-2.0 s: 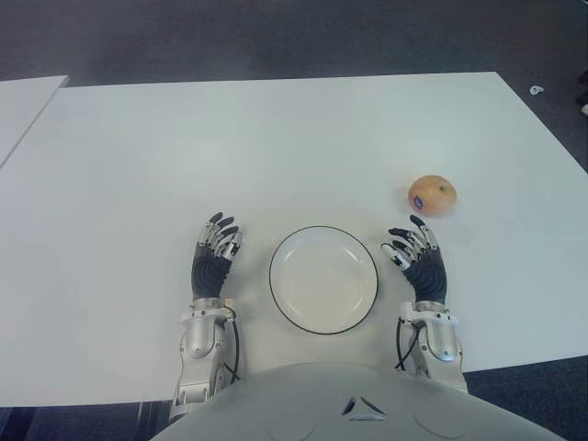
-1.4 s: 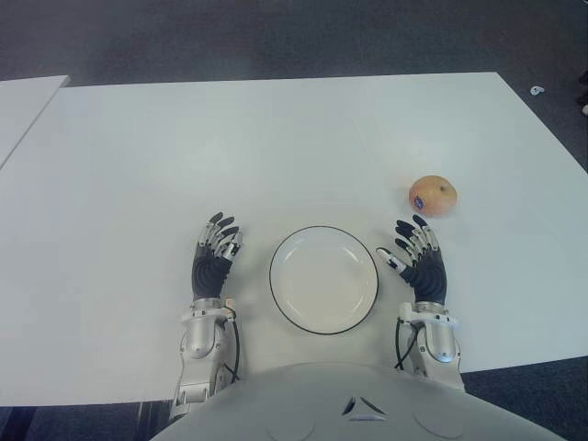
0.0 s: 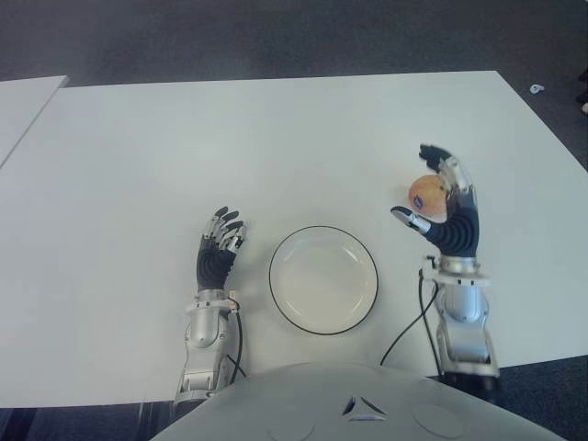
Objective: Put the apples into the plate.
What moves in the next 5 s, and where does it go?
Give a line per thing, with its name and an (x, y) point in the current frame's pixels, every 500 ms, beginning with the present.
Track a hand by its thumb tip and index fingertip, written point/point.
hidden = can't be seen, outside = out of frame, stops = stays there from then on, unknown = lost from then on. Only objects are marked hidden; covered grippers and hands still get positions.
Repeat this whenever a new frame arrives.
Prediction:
red-yellow apple: (432, 196) (432, 196) (432, 196) (432, 196) (431, 195) (429, 193) (426, 191) (420, 188) (411, 184) (407, 184) (403, 185)
right robot hand: (391, 210)/(421, 152) (393, 199)/(435, 123) (406, 194)/(440, 119) (426, 184)/(455, 119) (433, 187)/(461, 135) (428, 186)/(462, 138) (423, 183)/(458, 139) (412, 187)/(444, 142) (394, 201)/(420, 152) (387, 203)/(412, 154) (383, 205)/(405, 154)

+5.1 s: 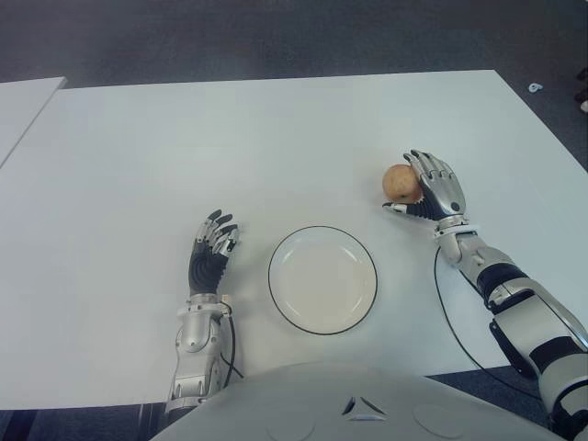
red-yellow apple: (402, 185) (402, 185) (403, 189) (401, 191) (401, 191) (402, 185) (404, 179) (387, 179) (363, 200) (344, 225) (327, 250)
right robot hand: (382, 205)/(403, 154) (381, 206)/(402, 155) (386, 210)/(402, 168) (385, 211)/(399, 170) (384, 211)/(397, 170) (385, 208)/(397, 162) (387, 204)/(398, 155) (369, 208)/(379, 151) (349, 229)/(349, 174) (336, 253)/(328, 201) (324, 278)/(309, 226)

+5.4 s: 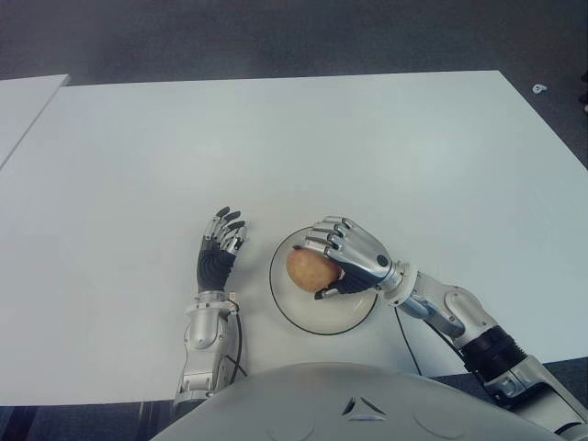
red-yellow apple: (313, 269) (314, 273) (314, 274) (314, 278) (313, 286) (312, 291) (307, 297) stops
right robot hand: (315, 297)/(294, 247) (316, 302)/(294, 252) (315, 303)/(294, 251) (315, 306)/(294, 240) (322, 299)/(301, 223) (331, 277)/(322, 200) (343, 246)/(351, 178) (367, 226)/(379, 181) (393, 214)/(411, 189) (400, 214)/(416, 191) (400, 216)/(412, 193)

